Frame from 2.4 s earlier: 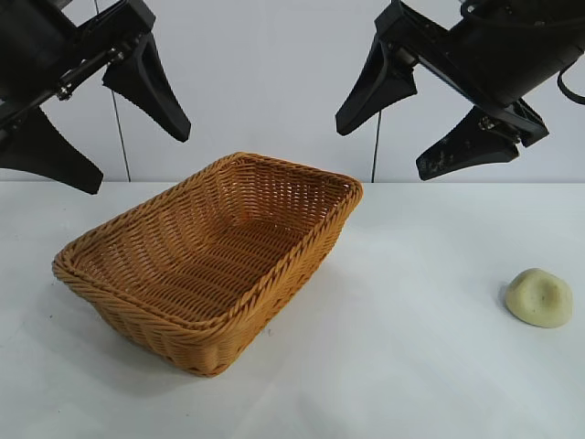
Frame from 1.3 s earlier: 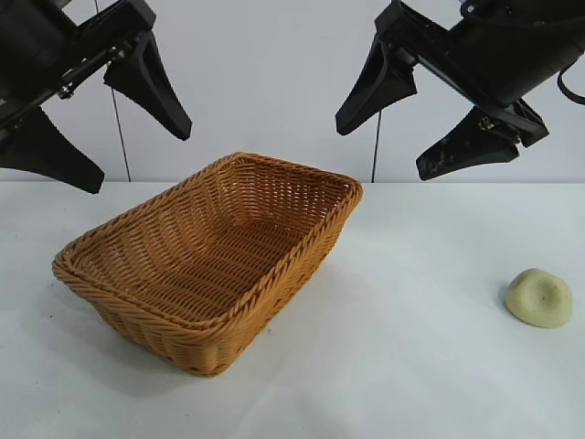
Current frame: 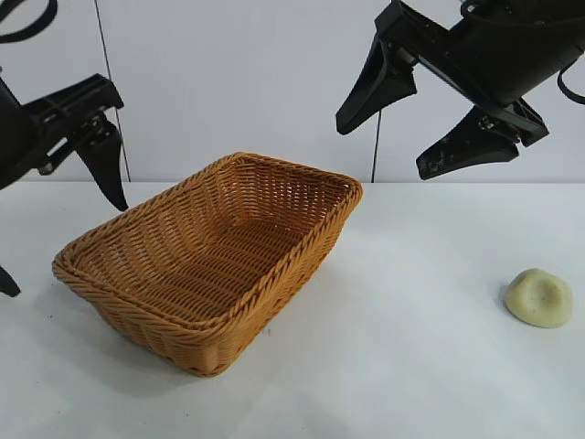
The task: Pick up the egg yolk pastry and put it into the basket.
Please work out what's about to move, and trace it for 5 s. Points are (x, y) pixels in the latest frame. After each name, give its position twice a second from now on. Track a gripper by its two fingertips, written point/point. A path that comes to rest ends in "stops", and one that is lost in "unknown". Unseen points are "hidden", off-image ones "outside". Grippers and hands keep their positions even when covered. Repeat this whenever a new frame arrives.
brown wicker basket: (208, 260) (208, 260) (208, 260) (228, 251) (255, 239) (278, 225) (280, 245) (280, 267) (281, 275) stops
left gripper: (16, 294)/(124, 209) (58, 338)/(151, 257) (100, 365)/(162, 303) (109, 314)/(149, 286) (107, 255)/(145, 252) (114, 208)/(152, 220) (118, 227)/(161, 237) (123, 248)/(170, 256) (122, 240)/(188, 230) (77, 167)/(157, 161) (22, 160)/(75, 155)

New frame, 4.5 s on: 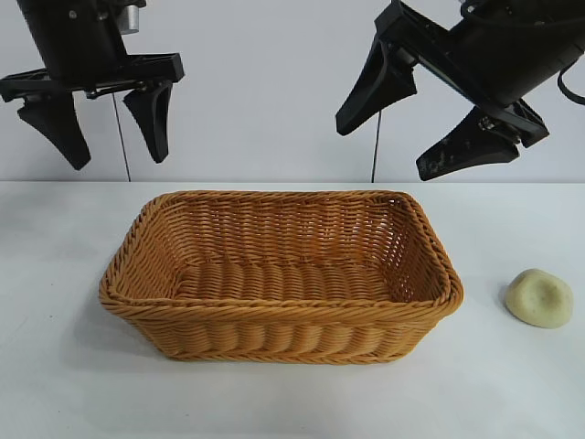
left gripper: (80, 167)/(160, 161) (24, 160)/(79, 155) outside outside outside outside outside outside outside outside outside
right gripper: (341, 132)/(421, 176) (341, 132)/(421, 176) (341, 132)/(421, 176) (341, 132)/(421, 176) (341, 132)/(421, 176) (346, 138)/(426, 180) (411, 152)/(504, 167) (496, 175)/(572, 183) (501, 245)/(583, 251) (496, 294)/(583, 302) (529, 295)/(564, 289)

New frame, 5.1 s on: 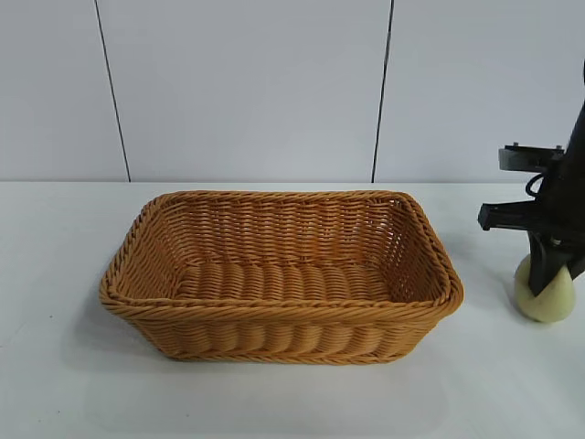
pale yellow egg yolk pastry: (544, 287) (554, 157) (428, 142) (297, 182) (275, 255) (271, 275) stops
right gripper: (536, 294)/(561, 285) (547, 163)/(571, 151) (419, 149)/(443, 135) (290, 190)/(312, 176) (267, 262)/(288, 250) (240, 264)/(313, 249) (242, 163)/(324, 153) (406, 140)/(484, 136) (522, 133)/(583, 131) (556, 150)/(583, 149) outside

